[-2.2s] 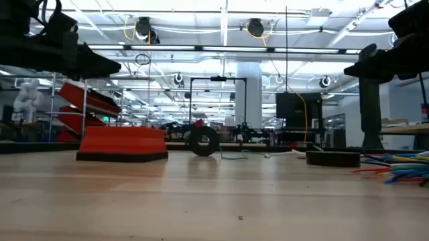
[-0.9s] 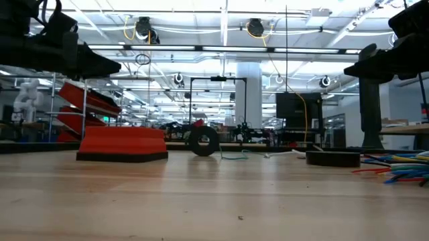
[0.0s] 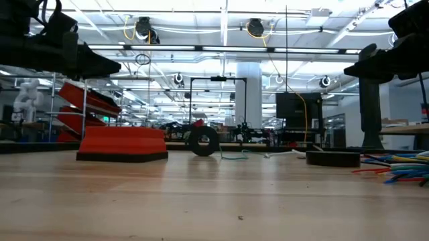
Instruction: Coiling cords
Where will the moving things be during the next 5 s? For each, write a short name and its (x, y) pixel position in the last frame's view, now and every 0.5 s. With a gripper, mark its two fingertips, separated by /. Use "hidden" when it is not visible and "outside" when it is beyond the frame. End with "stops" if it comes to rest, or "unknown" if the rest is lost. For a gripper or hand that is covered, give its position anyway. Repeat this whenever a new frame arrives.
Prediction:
robot's right gripper: (357, 67)/(347, 71) (357, 67)/(347, 71) (357, 67)/(347, 71) (357, 67)/(347, 71) (354, 9)/(344, 25) outside outside (326, 54)/(317, 59) outside outside (328, 32)/(322, 40)

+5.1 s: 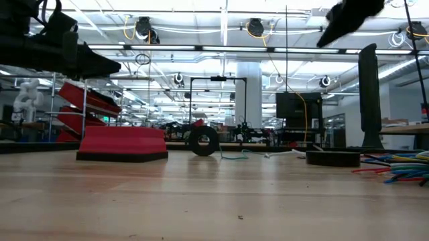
robot's left gripper: (120, 71)/(122, 69) (120, 71)/(122, 69) (120, 71)/(122, 69) (120, 71)/(122, 69) (121, 59)/(122, 55) (123, 52)/(121, 47) (133, 53)/(131, 46) (167, 80)/(170, 79) (191, 121)/(193, 118) (198, 128)/(200, 126) (197, 131)/(197, 129)
robot's right gripper: (326, 44)/(319, 50) (298, 41)/(293, 49) outside outside outside (310, 31)/(307, 34) (304, 77)/(300, 75) (240, 99)/(242, 97) (219, 117)/(222, 115) (211, 130)/(215, 127) (211, 134)/(211, 134)

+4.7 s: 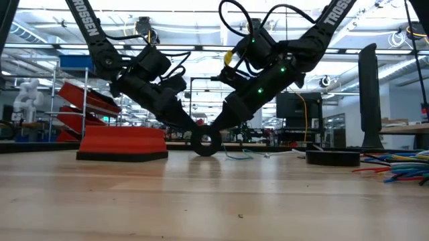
black spool: (206, 141) (210, 132) (214, 124) (225, 100) (238, 73) (239, 66) (237, 51) (238, 40) (239, 30) (239, 35) (233, 53)
green wire: (238, 155) (241, 150) (244, 145) (250, 131) (257, 114) (257, 112) (255, 105) (256, 97) (259, 89) (258, 92) (252, 93)
robot's left gripper: (197, 131)/(197, 129) (196, 127)/(197, 125) (196, 119)/(195, 116) (213, 95)/(213, 92) (228, 75)/(228, 74) (230, 72)/(230, 72) (225, 52)/(225, 52) (226, 43)/(226, 43) (228, 35)/(228, 35) (226, 43)/(226, 43) (215, 63)/(215, 63)
robot's right gripper: (210, 132)/(212, 131) (213, 136)/(213, 136) (224, 130)/(224, 130) (237, 83)/(237, 83) (246, 60)/(246, 60) (253, 55)/(253, 54) (266, 55)/(267, 56) (259, 59)/(261, 62) (249, 62)/(252, 64) (249, 63)/(249, 64) (245, 49)/(245, 49)

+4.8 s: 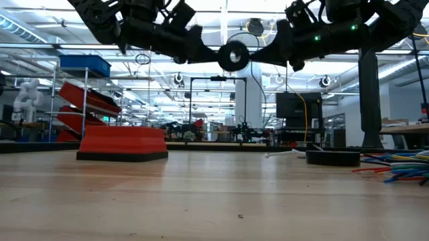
black spool: (233, 56) (232, 49) (228, 55) (217, 73) (209, 74) (213, 61) (223, 52) (228, 46) (231, 40) (229, 39) (227, 38)
green wire: (255, 88) (248, 99) (250, 99) (256, 85) (255, 83) (256, 102) (239, 110) (237, 110) (236, 110) (224, 111) (211, 113)
robot's left gripper: (220, 61)/(220, 61) (215, 51)/(215, 51) (218, 58)/(218, 58) (204, 75)/(204, 75) (198, 73)/(198, 73) (203, 56)/(203, 56) (212, 52)/(212, 52) (219, 43)/(219, 43) (220, 41)/(220, 41) (217, 45)/(217, 45) (214, 46)/(214, 46)
robot's right gripper: (250, 56)/(250, 56) (233, 60)/(233, 60) (257, 79)/(257, 79) (252, 37)/(252, 37) (244, 31)/(244, 31) (245, 59)/(245, 60) (254, 64)/(259, 64) (255, 59)/(262, 57) (258, 61)/(263, 59) (256, 54)/(256, 54) (240, 34)/(240, 34)

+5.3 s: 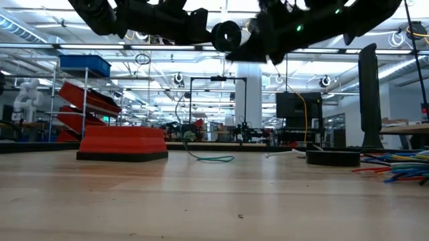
black spool: (226, 37) (222, 53) (215, 60) (214, 52) (216, 43) (219, 41) (222, 41) (229, 38) (233, 35) (232, 39) (233, 39)
green wire: (204, 114) (223, 106) (218, 97) (206, 103) (203, 113) (210, 121) (224, 128) (233, 130) stops
robot's left gripper: (215, 38)/(215, 38) (213, 54)/(213, 54) (202, 63)/(202, 63) (206, 48)/(206, 48) (204, 44)/(204, 44) (208, 42)/(208, 42) (212, 45)/(212, 45) (218, 41)/(218, 41) stops
robot's right gripper: (228, 62)/(228, 62) (254, 60)/(254, 60) (251, 25)/(251, 25) (234, 45)/(234, 45) (228, 72)/(228, 72) (240, 100)/(243, 99) (262, 75)/(269, 71) (252, 56)/(258, 57) (248, 52)/(252, 56) (251, 60)/(256, 63) (249, 56)/(253, 59)

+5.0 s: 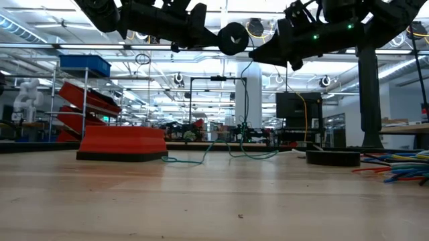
black spool: (233, 39) (232, 40) (224, 50) (227, 46) (224, 66) (217, 79) (208, 84) (209, 77) (217, 60) (226, 43) (235, 25)
green wire: (235, 131) (234, 128) (229, 121) (225, 130) (235, 131) (238, 121) (234, 110) (230, 115) (224, 126) (215, 125) (207, 125)
robot's left gripper: (221, 42)/(221, 42) (219, 47)/(219, 47) (213, 50)/(213, 50) (216, 48)/(216, 48) (212, 65)/(212, 65) (205, 76)/(205, 76) (197, 79)/(197, 79) (200, 75)/(200, 75) (208, 58)/(208, 58) (218, 45)/(218, 45) (225, 27)/(225, 27)
robot's right gripper: (249, 56)/(253, 59) (250, 57)/(250, 57) (232, 42)/(232, 42) (238, 88)/(238, 88) (263, 76)/(263, 76) (273, 36)/(273, 36) outside (243, 13)/(243, 14) (251, 71)/(252, 72) (240, 50)/(246, 55) (234, 33)/(239, 41)

